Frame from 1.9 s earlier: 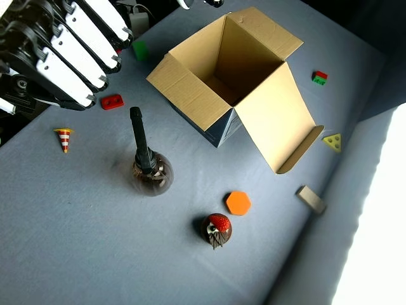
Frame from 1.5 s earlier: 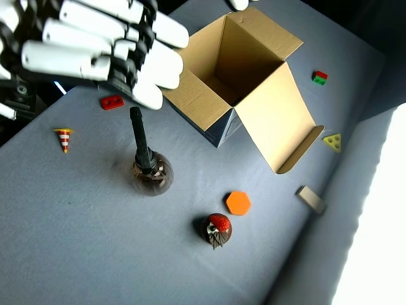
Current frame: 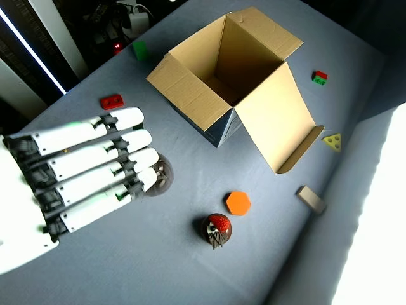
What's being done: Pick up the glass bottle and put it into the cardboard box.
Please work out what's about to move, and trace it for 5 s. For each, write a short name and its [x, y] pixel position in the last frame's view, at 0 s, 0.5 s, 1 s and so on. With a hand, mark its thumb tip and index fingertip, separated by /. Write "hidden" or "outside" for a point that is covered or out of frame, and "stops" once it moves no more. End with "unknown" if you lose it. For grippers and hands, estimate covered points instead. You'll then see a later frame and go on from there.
glass spray bottle with black nozzle: [149, 163] [149, 163] [149, 163] [149, 163] [149, 163] [146, 161] [145, 160] [144, 161] [141, 162] [135, 132] [160, 96]
left robot hand: [79, 132]/[142, 115] [90, 148]/[151, 132] [104, 153]/[164, 137] [118, 155]/[182, 138] [129, 155]/[194, 138] [133, 154]/[194, 137] [133, 152]/[192, 137] [136, 151]/[182, 139] [133, 149]/[165, 141] [130, 108]/[165, 100] [155, 53]/[192, 41]
right robot hand: outside [108, 0]/[169, 13] [95, 8]/[160, 27] [90, 16]/[155, 35] [91, 21]/[156, 39] [95, 26]/[158, 43] [94, 29]/[157, 47] [94, 32]/[158, 49] [97, 32]/[159, 50] stops

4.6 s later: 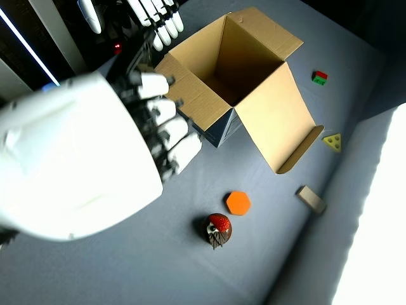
glass spray bottle with black nozzle: [133, 124] [166, 89] [166, 83] [180, 62] [206, 32] [226, 35] [236, 34] [236, 46] [236, 54] [236, 59] [235, 67]
open cardboard box: [233, 88] [240, 83] stops
left robot hand: [130, 98]/[166, 90] [162, 41]/[198, 29] [162, 29]/[200, 17] [174, 13]/[213, 1] outside outside outside [241, 14]/[265, 5] [240, 17]/[264, 7] [235, 20]/[265, 9] [223, 16]/[279, 3]
right robot hand: [98, 32]/[160, 50] [98, 32]/[160, 50] [98, 32]/[160, 50] [99, 32]/[160, 50] [100, 32]/[161, 51] [103, 31]/[165, 50] [106, 30]/[167, 49] [107, 30]/[168, 49] [108, 31]/[169, 49] [109, 33]/[170, 50] [110, 36]/[170, 51]

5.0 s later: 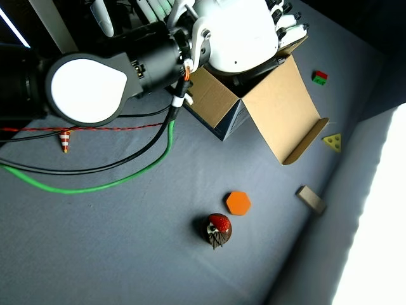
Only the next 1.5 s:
left robot hand: [223, 16]/[279, 3] [168, 50]/[232, 60] [137, 72]/[188, 92] [122, 87]/[148, 109]
right robot hand: [110, 36]/[170, 51] [100, 31]/[160, 49] outside outside

